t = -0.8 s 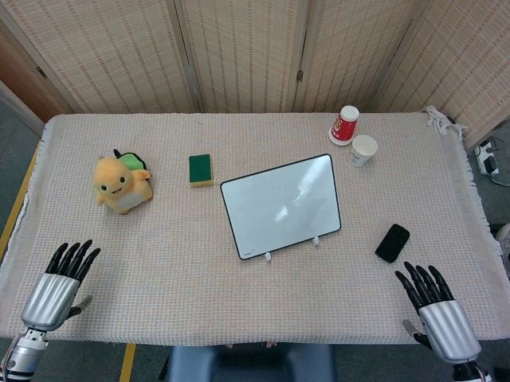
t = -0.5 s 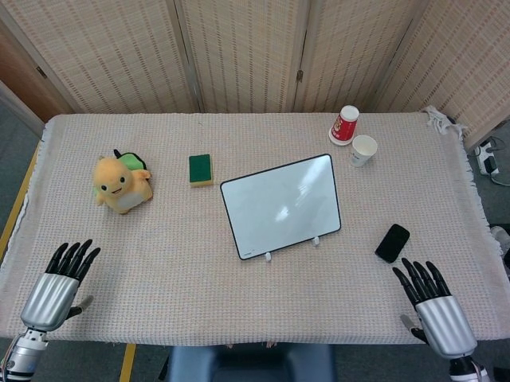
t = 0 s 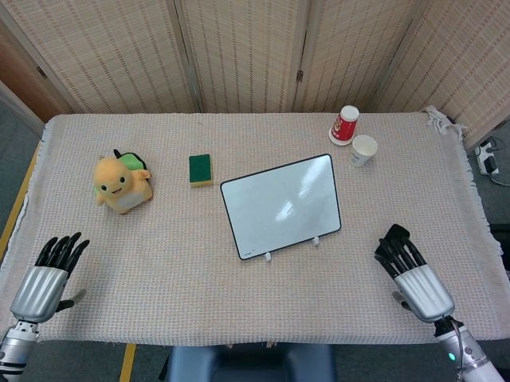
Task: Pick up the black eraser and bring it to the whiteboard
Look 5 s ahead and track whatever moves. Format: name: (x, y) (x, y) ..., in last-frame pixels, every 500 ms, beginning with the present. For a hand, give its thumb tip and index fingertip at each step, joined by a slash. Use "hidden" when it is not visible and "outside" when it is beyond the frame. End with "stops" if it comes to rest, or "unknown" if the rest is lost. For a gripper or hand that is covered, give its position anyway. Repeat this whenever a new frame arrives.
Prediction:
black eraser: (392, 244) (392, 244) (392, 244) (392, 244) (394, 245) (393, 243) (375, 230) (338, 211) (315, 199) (308, 194) (308, 191)
left robot hand: (74, 303)/(88, 241) (72, 292)/(84, 232) (75, 284)/(86, 226) (73, 283)/(84, 225) (74, 283)/(85, 226) (74, 284)/(86, 227) stops
right robot hand: (402, 303)/(375, 256) (400, 232)/(402, 216) (396, 227)/(397, 209) (384, 228)/(382, 212) (384, 230)/(380, 211) (383, 228)/(380, 209) (368, 218)/(367, 198) (334, 202)/(331, 178) (311, 190)/(308, 166) (302, 185)/(300, 161) (304, 186)/(296, 164)

